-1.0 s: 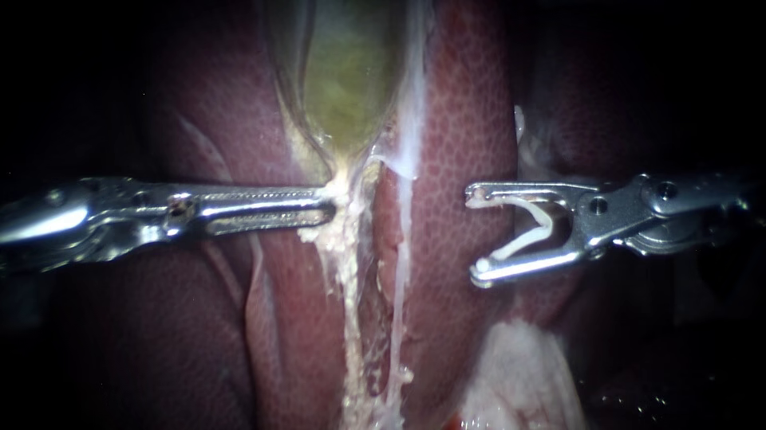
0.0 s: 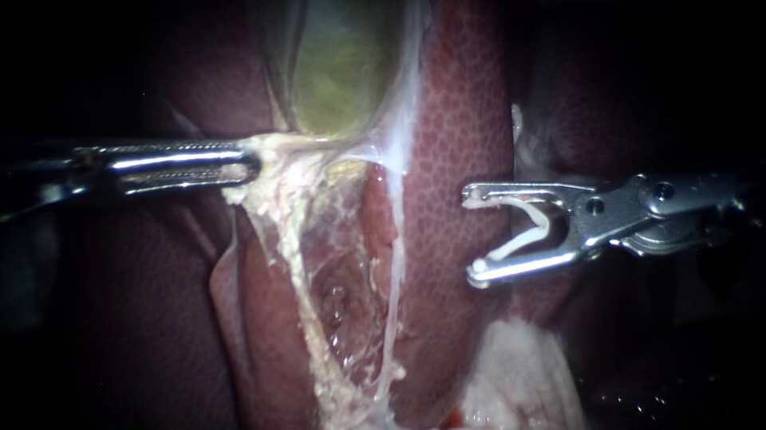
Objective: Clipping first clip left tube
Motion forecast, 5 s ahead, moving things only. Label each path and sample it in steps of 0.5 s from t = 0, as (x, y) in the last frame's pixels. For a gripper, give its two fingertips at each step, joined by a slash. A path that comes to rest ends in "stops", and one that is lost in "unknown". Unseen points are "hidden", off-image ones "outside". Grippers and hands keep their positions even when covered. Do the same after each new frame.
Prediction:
white surgical clip: (516, 231) (475, 257) (410, 307) (372, 337) (354, 354) (361, 350) (366, 332) (359, 338) (347, 358) (335, 377) (324, 392)
right gripper: (464, 193)/(470, 277) (426, 222)/(431, 305) (369, 274)/(372, 350) (333, 311)/(337, 376) (322, 325)/(321, 392) (323, 320)/(326, 391) (327, 305)/(330, 371) (317, 308)/(321, 375) (306, 331)/(313, 394) (295, 353)/(305, 413) (285, 370)/(297, 428)

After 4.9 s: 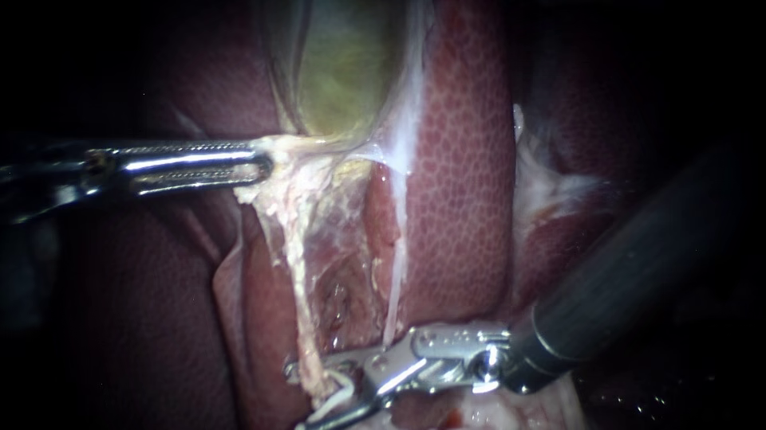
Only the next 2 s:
white surgical clip: (326, 393) (320, 387) (314, 380) (308, 374) (305, 354)
right gripper: (286, 371)/(298, 428) (279, 365)/(291, 423) (272, 360)/(284, 418) (264, 354)/(278, 412) (265, 351)/(271, 378)

